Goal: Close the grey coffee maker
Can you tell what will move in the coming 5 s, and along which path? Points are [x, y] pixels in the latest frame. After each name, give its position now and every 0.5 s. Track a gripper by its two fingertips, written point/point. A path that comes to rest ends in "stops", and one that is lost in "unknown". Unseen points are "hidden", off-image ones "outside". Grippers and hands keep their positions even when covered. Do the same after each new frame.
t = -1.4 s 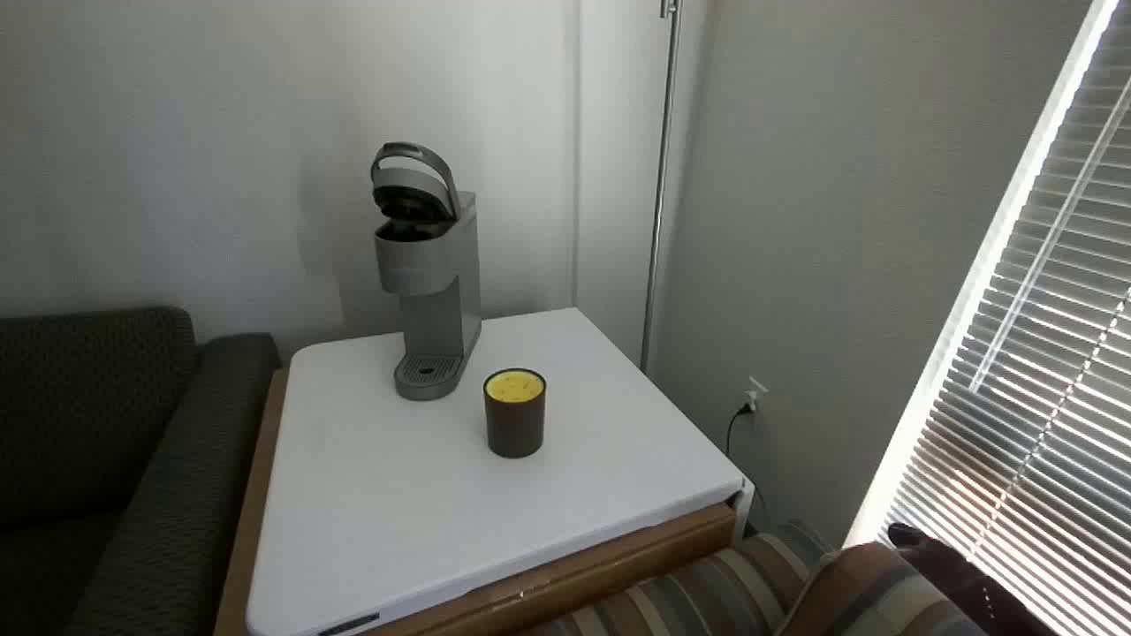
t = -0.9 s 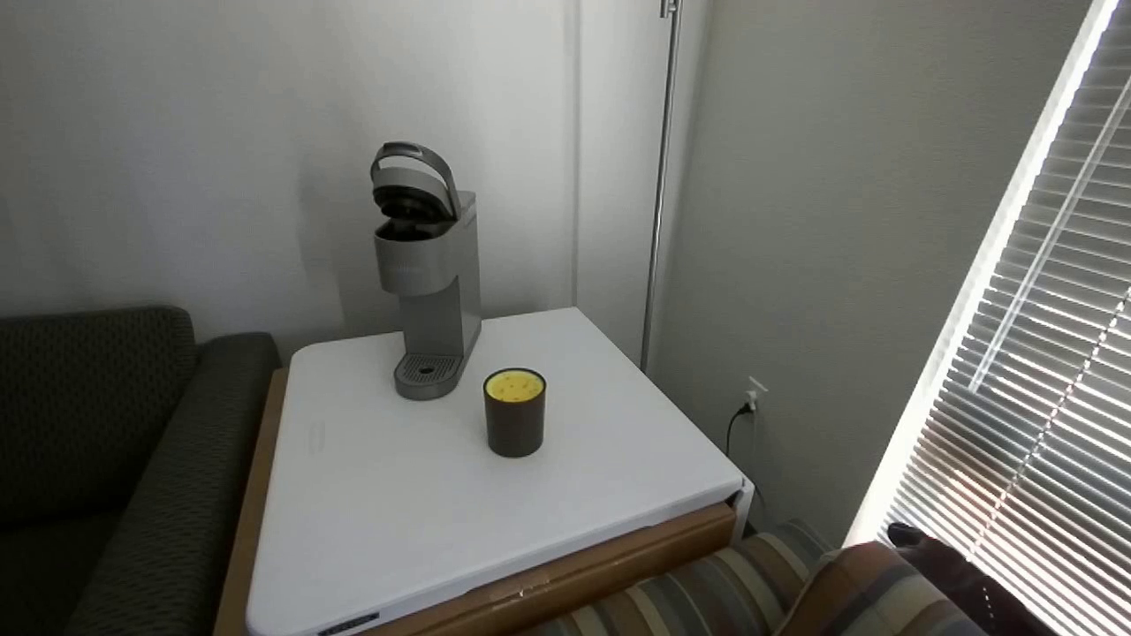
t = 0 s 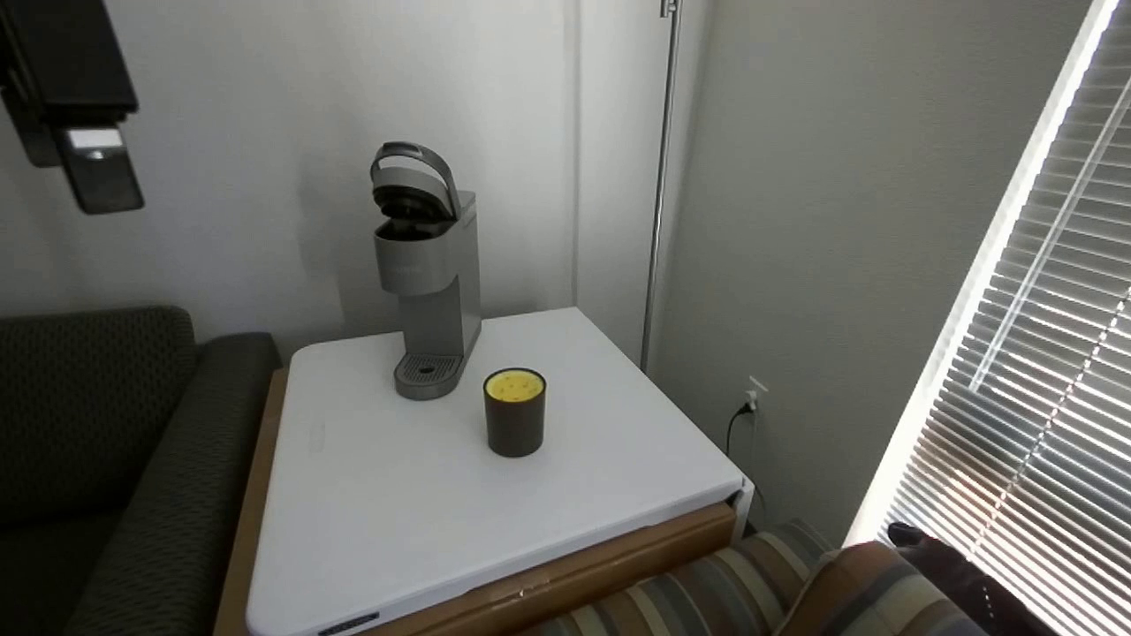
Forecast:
gripper: [127, 207]/[68, 168] [243, 188]/[212, 137] [273, 177]/[242, 125] [278, 160]/[252, 110] [341, 107]/[302, 70] [387, 104]/[348, 71] [388, 106]/[351, 74] [375, 120]/[346, 88] [382, 128]/[363, 110] [381, 126]/[378, 124] [382, 116]/[382, 116]

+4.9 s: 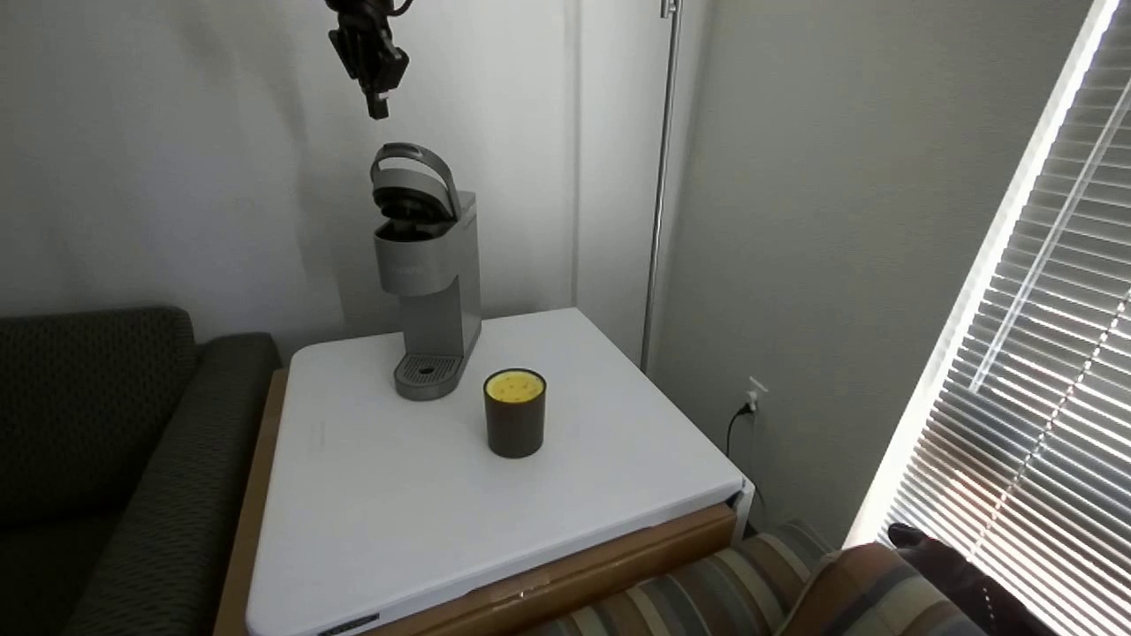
grey coffee maker lid: [413, 184] [413, 186] [413, 187] [413, 189] [413, 189] [413, 189] [413, 190] [413, 192] [413, 197] [413, 207] [413, 215]
gripper: [381, 117]/[380, 117] [393, 130]/[393, 130] [400, 141]/[400, 141] [404, 153]/[404, 152] [400, 160]/[400, 160] [414, 128]/[413, 128] [406, 142]/[406, 142] [401, 150]/[401, 150] [398, 170]/[397, 170] [392, 194]/[392, 194] [392, 196]/[392, 196]

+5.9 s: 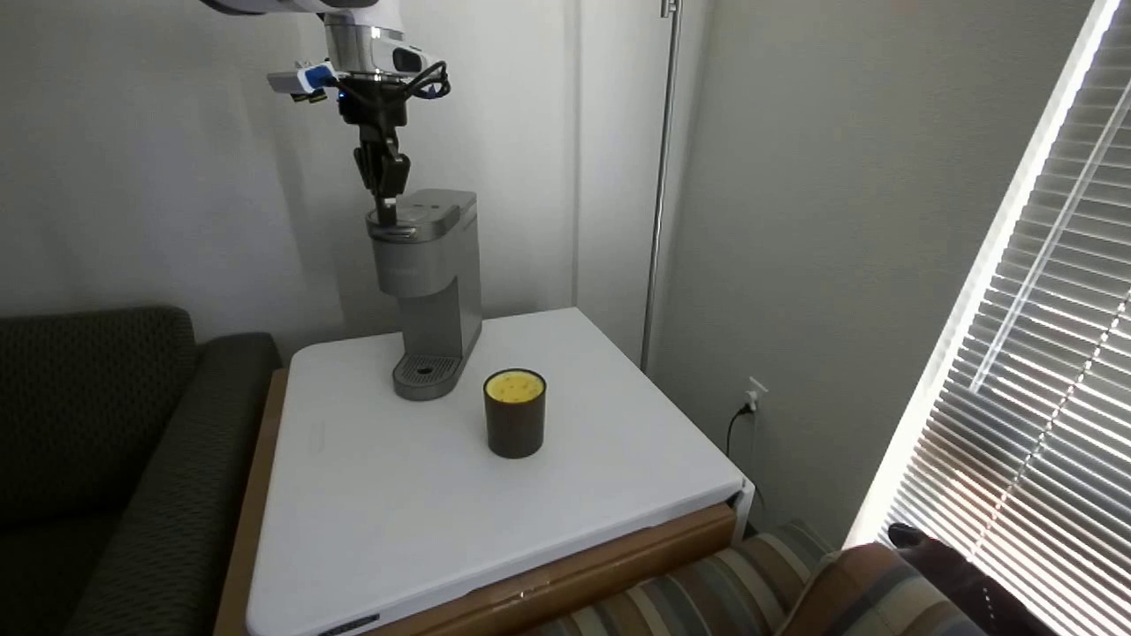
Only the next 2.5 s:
gripper: [389, 225]/[389, 225] [390, 222]/[390, 222] [390, 198]/[389, 198] [386, 160]/[386, 160] [391, 157]/[381, 153] [397, 152]/[372, 144]

